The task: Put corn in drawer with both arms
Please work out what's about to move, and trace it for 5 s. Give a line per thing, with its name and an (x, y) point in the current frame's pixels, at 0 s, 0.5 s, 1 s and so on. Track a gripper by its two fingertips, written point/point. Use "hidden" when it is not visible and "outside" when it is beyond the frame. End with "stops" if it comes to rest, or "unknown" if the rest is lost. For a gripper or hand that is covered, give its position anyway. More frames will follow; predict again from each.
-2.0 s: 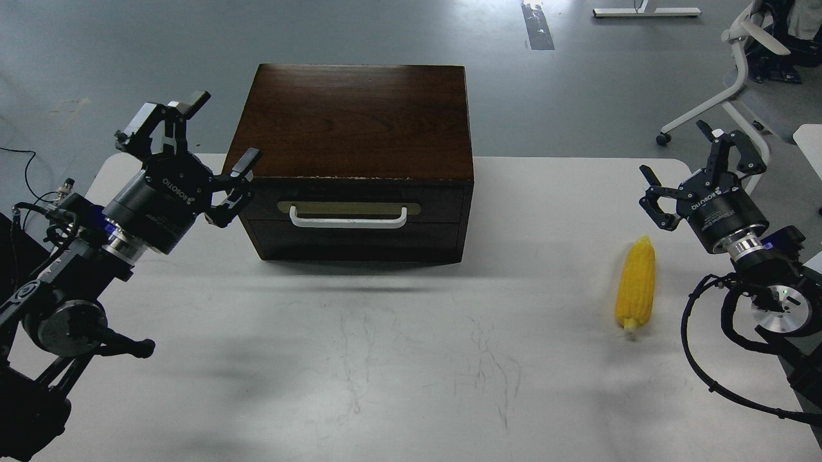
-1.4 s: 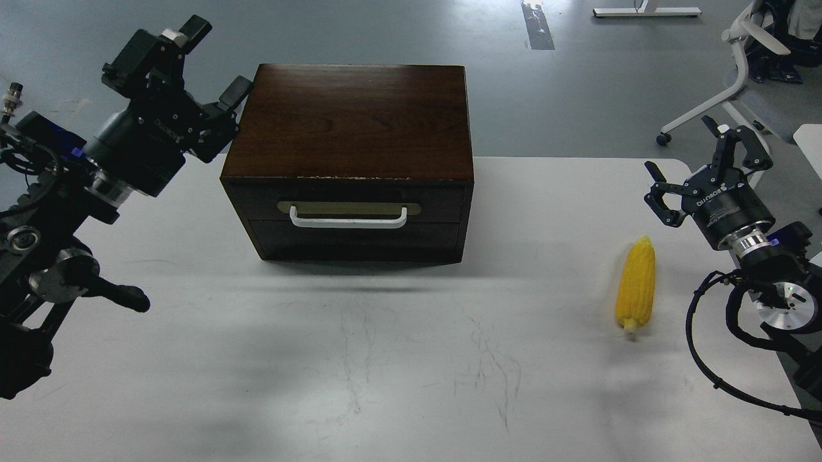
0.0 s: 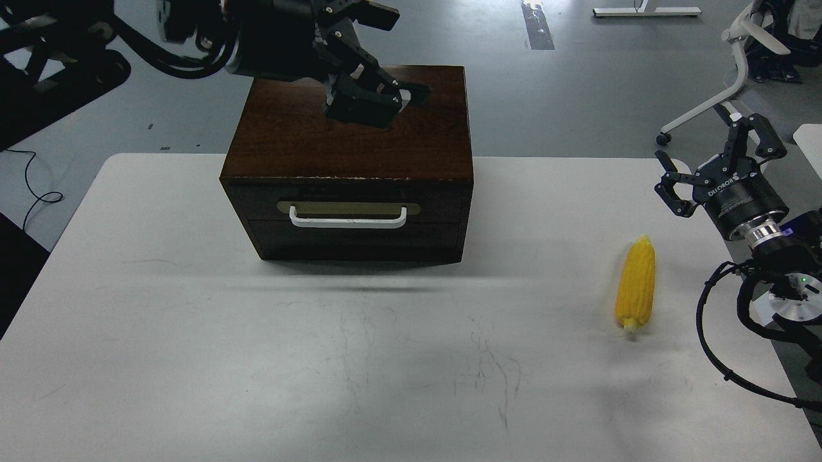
robot's left gripper: (425, 98)/(396, 31) (347, 181)/(348, 111) (340, 242)/(349, 177) (339, 236)/(344, 174) (339, 244)/(343, 184) (335, 253)/(339, 194) (332, 262)/(337, 203) (327, 258)/(330, 200) (326, 266)/(329, 209) (329, 261)/(331, 205) (333, 265)/(336, 208)

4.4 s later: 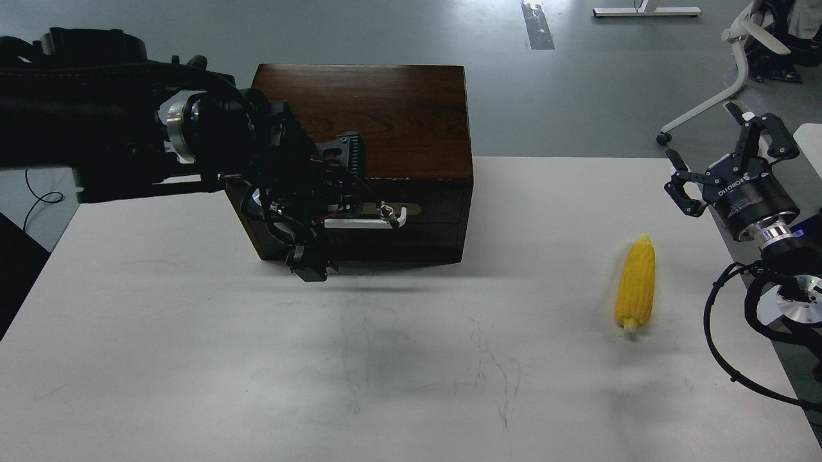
dark wooden drawer with white handle: (348, 200) (348, 200) (348, 200) (348, 200) (348, 200) (348, 200) (348, 201) (348, 202) (348, 205) (347, 211) (346, 222)
robot's left gripper: (328, 261)/(330, 205) (333, 264)/(335, 208) (339, 268)/(342, 211) (338, 268)/(342, 211) (339, 274)/(344, 217) (342, 275)/(346, 218) (341, 279)/(347, 223) (344, 283)/(350, 227) (346, 288)/(352, 232) (353, 302)/(362, 244) (345, 318)/(355, 259)

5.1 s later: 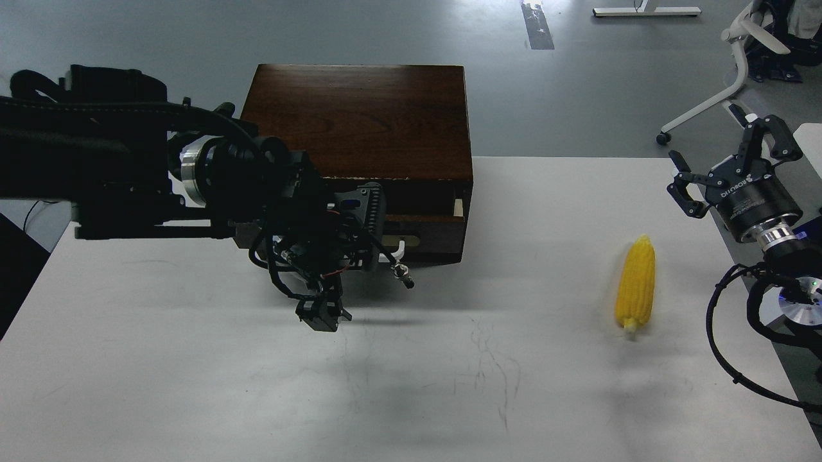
robot's left gripper: (346, 321)/(356, 262) (364, 339)/(376, 277) (359, 350)/(372, 287) (386, 338)/(395, 270) (418, 182)/(388, 140) outside/(287, 55) outside/(180, 34) outside/(159, 17) outside/(160, 8) outside/(153, 2) outside
robot's right gripper: (733, 108)/(676, 150) (733, 108)/(675, 150) (733, 108)/(675, 150) (733, 108)/(675, 150) (732, 106)/(675, 148) (726, 107)/(670, 150) (721, 96)/(679, 147) (674, 119)/(694, 152) (661, 231)/(703, 234) (631, 246)/(672, 246) (628, 259)/(670, 259)

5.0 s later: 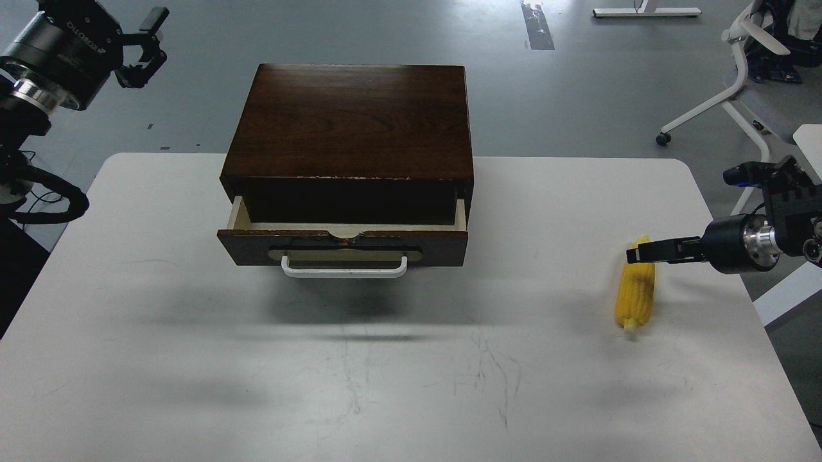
yellow corn cob: (636, 285) (636, 285) (635, 283) (594, 214) (456, 119) (369, 184) (347, 190) (350, 200) (363, 203) (370, 207) (370, 208)
robot's right gripper: (628, 258)/(669, 258) (622, 274)/(663, 273) (626, 285)/(629, 285) (602, 223)/(603, 223) (437, 128)/(438, 127) (387, 197)/(387, 196) (361, 199)/(361, 198) (368, 208)/(368, 205) (379, 216)/(379, 203) (386, 229)/(386, 199) (386, 234)/(386, 193)

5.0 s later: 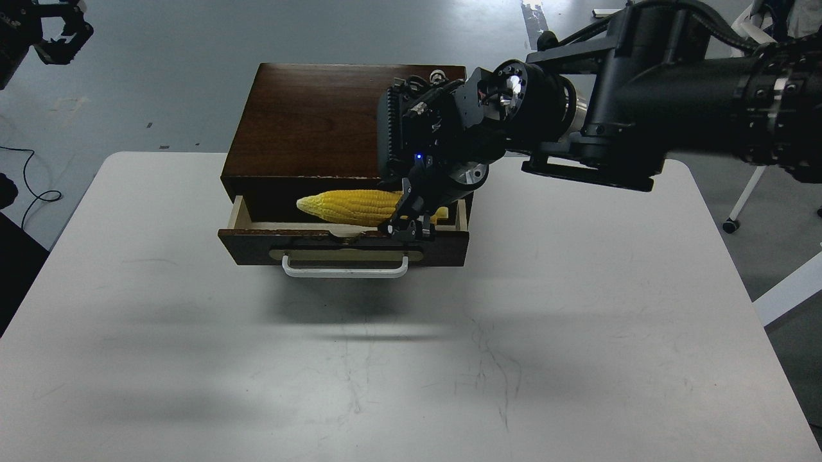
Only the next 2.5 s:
robot's left gripper: outside outside outside outside outside/(143, 38) (148, 51)/(201, 105)
robot's right gripper: (386, 234)/(386, 192) (385, 215)/(386, 169) (378, 64)/(420, 28) outside/(570, 14) (657, 64)/(621, 114) (637, 104)/(596, 148)

